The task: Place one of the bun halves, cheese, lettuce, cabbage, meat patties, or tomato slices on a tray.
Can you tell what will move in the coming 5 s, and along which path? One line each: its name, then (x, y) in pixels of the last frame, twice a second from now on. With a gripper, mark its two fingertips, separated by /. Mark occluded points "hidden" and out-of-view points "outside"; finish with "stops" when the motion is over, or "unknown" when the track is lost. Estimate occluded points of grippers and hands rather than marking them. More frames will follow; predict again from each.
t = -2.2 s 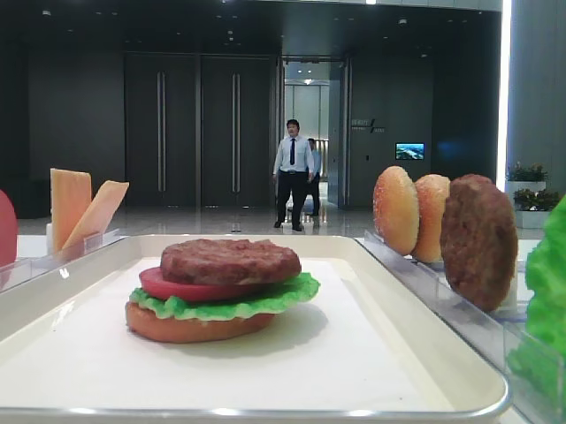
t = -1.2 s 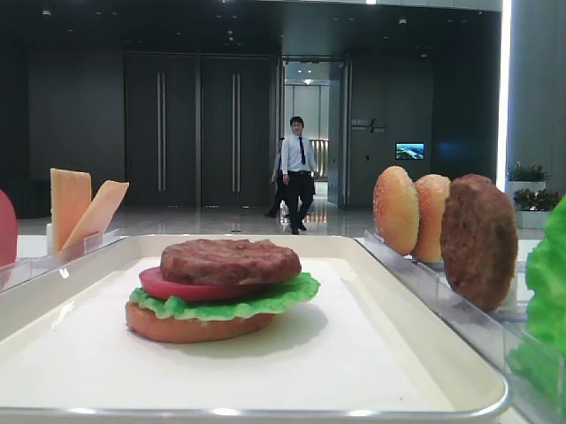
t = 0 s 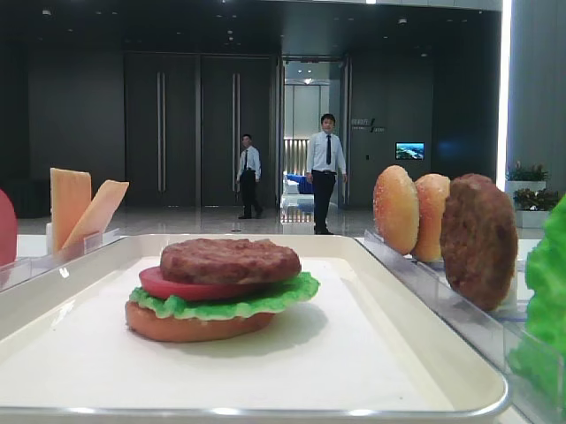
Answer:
orange cheese slice: (94, 222) (94, 222) (94, 222) (94, 222) (103, 200) (115, 173) (127, 146) (116, 122) (106, 133) (167, 156) (227, 179)
black robot gripper: outside (1, 102)/(15, 102) (37, 119)/(73, 117) (73, 136)/(131, 132) (93, 135)/(139, 132) (109, 129)/(136, 128) (126, 123)/(132, 125) (115, 94)/(123, 97) (103, 98)/(115, 101) (158, 122)/(170, 121) (213, 145)/(226, 141)

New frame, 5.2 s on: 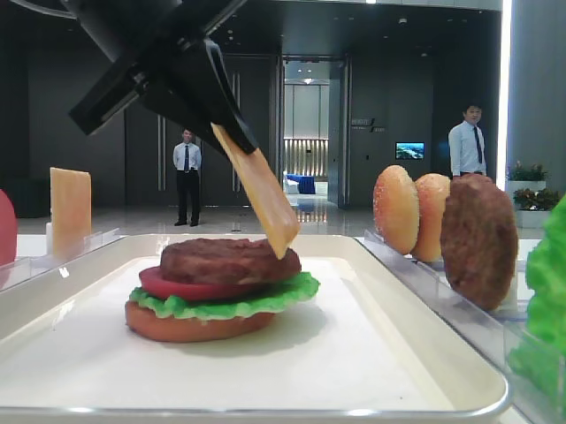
orange cheese slice: (256, 190) (251, 197) (251, 199) (238, 219) (225, 239) (220, 247) stops
black robot gripper: (240, 156)/(252, 151) (232, 165)/(245, 160) (223, 176)/(249, 157) (151, 140)/(204, 120) (80, 104)/(159, 84) outside outside outside outside outside outside

